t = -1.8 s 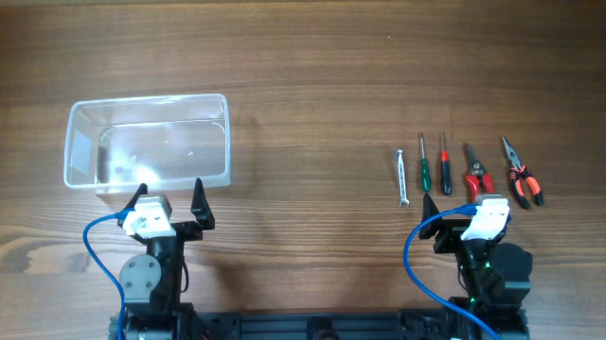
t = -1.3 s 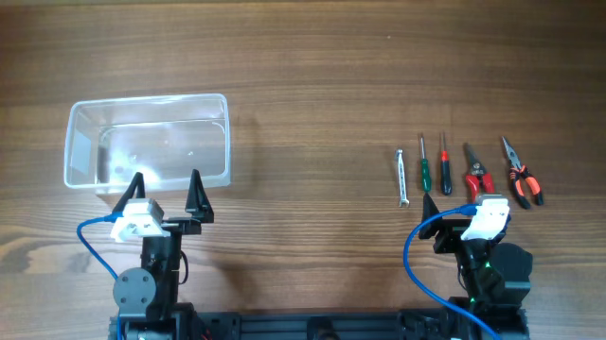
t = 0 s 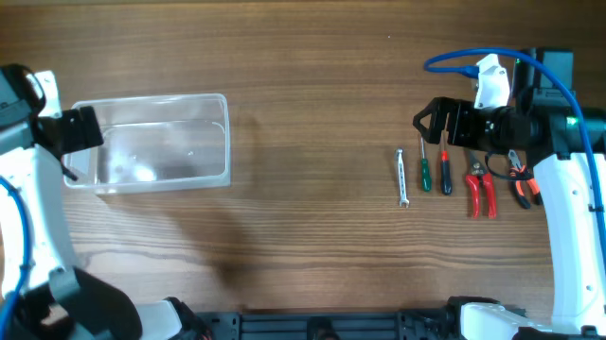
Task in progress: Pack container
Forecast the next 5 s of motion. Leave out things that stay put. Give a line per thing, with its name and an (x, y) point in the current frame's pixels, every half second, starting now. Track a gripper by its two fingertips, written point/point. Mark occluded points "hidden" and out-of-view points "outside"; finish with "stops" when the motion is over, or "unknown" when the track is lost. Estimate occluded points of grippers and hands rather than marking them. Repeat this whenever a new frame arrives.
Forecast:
clear plastic container: (148, 144) (162, 140) (177, 136) (260, 144) (316, 154) (312, 166) (307, 170) (310, 169) (302, 168) (291, 167) (290, 167)
left gripper: (87, 117)/(95, 145) (95, 126)/(102, 143) (103, 135)/(110, 141) (180, 138)/(189, 140) (235, 143)/(245, 144) (234, 152)/(244, 153) (227, 165)/(239, 166) (222, 168)/(240, 168) (193, 119)/(211, 153) (191, 120)/(206, 163) (191, 121)/(206, 164)
right gripper: (415, 123)/(419, 115) (415, 126)/(420, 118) (416, 130)/(420, 122) (416, 132)/(420, 123) (416, 132)/(420, 124) (416, 132)/(420, 124) (416, 133)/(420, 124) (416, 133)/(420, 125) (425, 152)/(429, 140) (377, 145)/(379, 137) (456, 141)/(460, 129)

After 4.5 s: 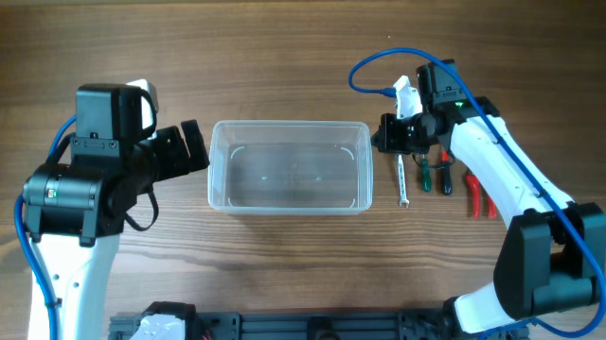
orange and black pliers: hidden hidden (521, 176) (521, 176) (524, 176) (448, 74) (319, 130) (275, 158) stops
right gripper: (373, 144)/(375, 136) (462, 141)/(466, 129) (520, 156)/(528, 145) (511, 179)/(531, 174) (514, 181)/(532, 180) (443, 98)/(462, 91) (325, 145)/(332, 131) (327, 169)/(334, 155) (393, 169)/(407, 161) (459, 170)/(479, 167) (471, 165)/(489, 161)

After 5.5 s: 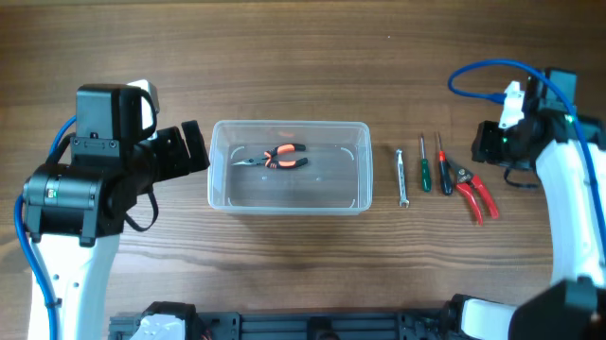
red-handled snips: (472, 187) (468, 187) (465, 187) (479, 107) (312, 146) (313, 156) (314, 161) stops
red and black screwdriver: (444, 167) (442, 166) (440, 164) (442, 165) hidden hidden (442, 165) (445, 165) (451, 160) (455, 157) hidden
right gripper: (475, 159)/(489, 154) (465, 178)/(479, 174) (454, 197)/(470, 194) (472, 132)/(489, 130) (327, 162)/(333, 149) (384, 155)/(398, 149) (421, 154)/(441, 152) (436, 165)/(449, 164) (447, 167)/(456, 166) (404, 172)/(411, 168) (313, 180)/(317, 172)

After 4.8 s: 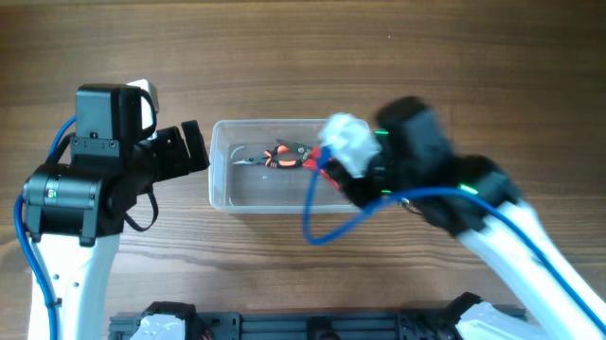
red and black screwdriver: hidden (282, 176) (274, 178) (273, 178) (273, 178) (273, 178) (273, 178) (275, 184) (279, 193) stops
green screwdriver: hidden (422, 166) (422, 166) (422, 166) (422, 166) (424, 145) (413, 90) hidden (297, 206) stops
right gripper: (333, 179)/(339, 172) (292, 182)/(294, 172) (286, 185)/(288, 172) (351, 178)/(360, 170) (417, 170)/(432, 168) (421, 157)/(429, 156) (366, 151)/(372, 147) (301, 202)/(304, 193) (325, 189)/(331, 181) (376, 135)/(392, 133) (393, 156)/(406, 155)

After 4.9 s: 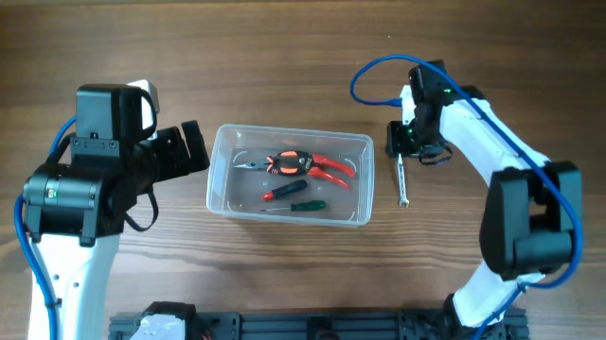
small silver wrench: (401, 178) (401, 178) hidden (309, 195) (315, 201) stops
left gripper: (191, 121)/(206, 164) (191, 121)/(206, 164) (191, 121)/(206, 164) (191, 121)/(206, 164) (191, 121)/(206, 164) (191, 121)/(206, 164) (191, 121)/(206, 164) (191, 121)/(206, 164) (152, 113)/(188, 130) (102, 102)/(166, 87) (128, 172)/(181, 157)
right gripper: (392, 155)/(407, 154) (396, 159)/(403, 158) (356, 138)/(363, 133) (297, 192)/(303, 186) (297, 153)/(307, 142) (407, 106)/(492, 77) (485, 118)/(570, 120) (452, 167)/(504, 178) (439, 186)/(483, 182) (438, 196)/(482, 171) (438, 196)/(482, 171)

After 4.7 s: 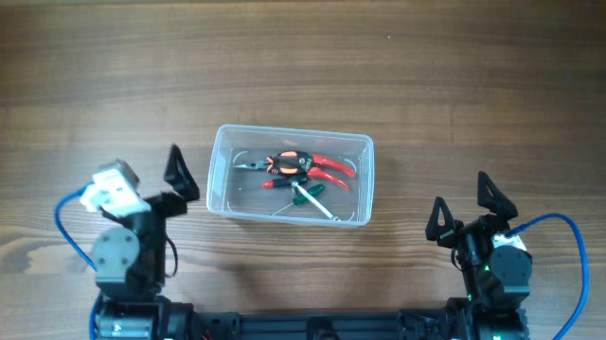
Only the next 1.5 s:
left gripper: (119, 161)/(174, 144) (134, 180)/(185, 166) (140, 187)/(189, 175) (139, 187)/(188, 175)

